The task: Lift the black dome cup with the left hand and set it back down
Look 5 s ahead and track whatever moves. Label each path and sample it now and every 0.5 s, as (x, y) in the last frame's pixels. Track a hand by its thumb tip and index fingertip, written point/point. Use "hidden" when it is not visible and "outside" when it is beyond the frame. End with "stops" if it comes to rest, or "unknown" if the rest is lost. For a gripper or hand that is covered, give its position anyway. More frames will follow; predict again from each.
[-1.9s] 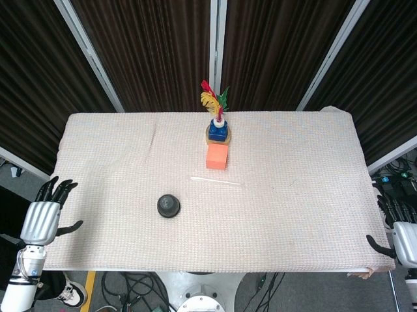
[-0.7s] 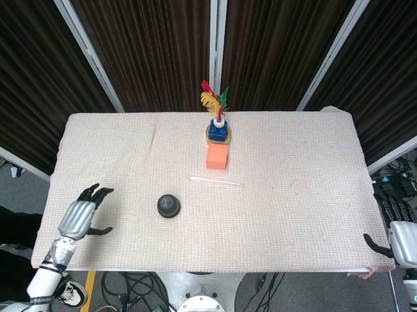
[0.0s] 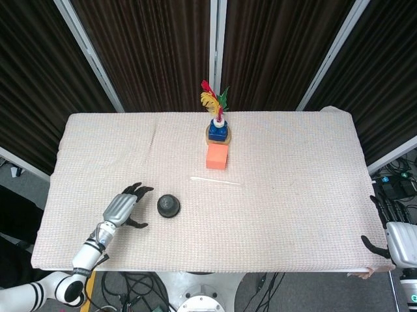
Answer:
black dome cup: (168, 205) (168, 205) (168, 205) (168, 205) (168, 205) (168, 205) (169, 205) (167, 203) (156, 187) (149, 170) (150, 161)
round black dice tray: (169, 207) (169, 207) (169, 207) (169, 207) (169, 207) (169, 207) (169, 207) (169, 205) (158, 189) (150, 172) (152, 163)
left robot hand: (147, 224)/(153, 189) (158, 222)/(165, 187) (167, 224)/(175, 189) (167, 222)/(175, 187) (168, 221)/(175, 187) (168, 220)/(175, 188) (169, 218)/(176, 189) (169, 217)/(174, 194) (158, 202)/(163, 176) (151, 186)/(155, 158) (154, 178)/(157, 148)
right robot hand: (362, 236)/(371, 196) (364, 237)/(373, 196) (366, 237)/(377, 198) (367, 237)/(378, 197) (368, 237)/(379, 197) (370, 236)/(381, 196) stops

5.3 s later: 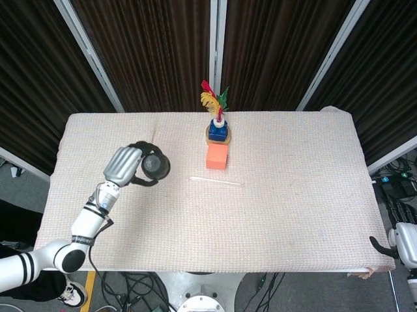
black dome cup: (154, 165) (147, 169) (162, 194) (154, 168) (170, 184) (180, 192) (169, 186) (151, 169) (164, 181) (172, 194) (174, 203)
round black dice tray: (156, 167) (149, 171) (163, 196) (156, 170) (171, 185) (180, 194) (170, 187) (152, 171) (166, 183) (173, 196) (175, 205)
left robot hand: (158, 181)/(162, 153) (150, 185)/(154, 158) (162, 209)/(168, 183) (156, 183)/(160, 157) (169, 198)/(176, 173) (179, 207)/(186, 180) (168, 200)/(176, 174) (151, 183)/(156, 157) (165, 196)/(171, 169) (172, 209)/(178, 183) (174, 218)/(180, 193)

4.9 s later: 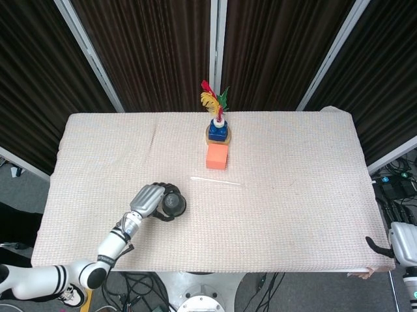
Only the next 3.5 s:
black dome cup: (173, 203) (175, 203) (177, 204) (177, 204) (177, 202) (172, 192) (162, 179) (158, 180)
left robot hand: (174, 218)/(180, 192) (175, 217)/(180, 193) (177, 218)/(185, 186) (178, 217)/(186, 186) (177, 214)/(185, 186) (171, 205)/(178, 176) (156, 192)/(160, 162) (129, 185)/(127, 150)

